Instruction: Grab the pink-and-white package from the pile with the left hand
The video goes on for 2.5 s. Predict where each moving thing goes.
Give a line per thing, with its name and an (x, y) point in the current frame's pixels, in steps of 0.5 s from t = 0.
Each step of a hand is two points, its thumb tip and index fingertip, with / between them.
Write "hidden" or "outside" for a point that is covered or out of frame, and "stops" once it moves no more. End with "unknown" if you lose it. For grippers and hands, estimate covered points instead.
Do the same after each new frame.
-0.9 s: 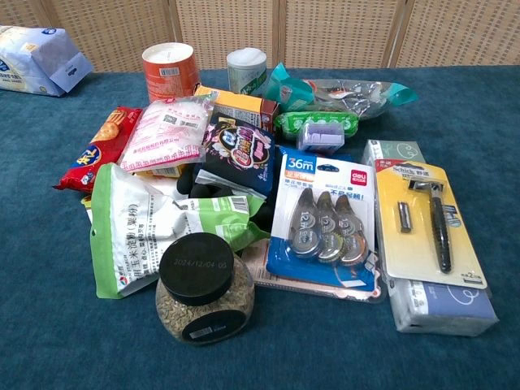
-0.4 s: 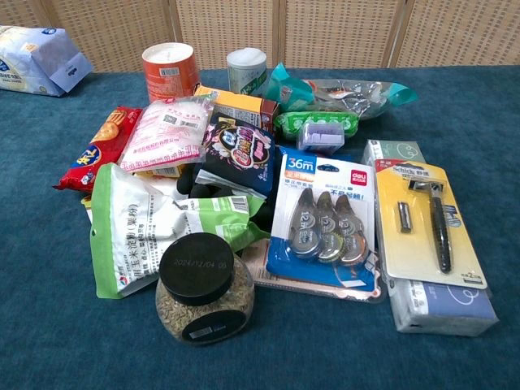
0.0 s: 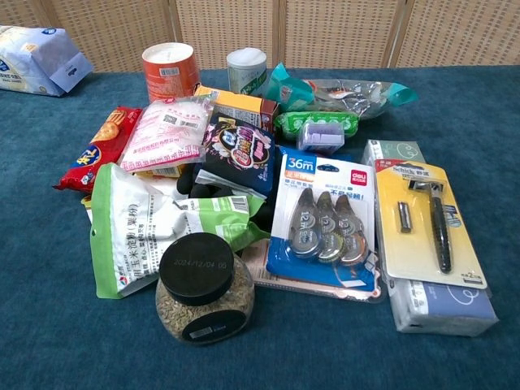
pink-and-white package: (167, 134) (167, 134) (167, 134) (174, 138) (142, 116) hidden
left robot hand: outside (0, 142)/(53, 72) (101, 158)/(163, 85) (129, 161)/(185, 105) (116, 140)/(149, 89) outside

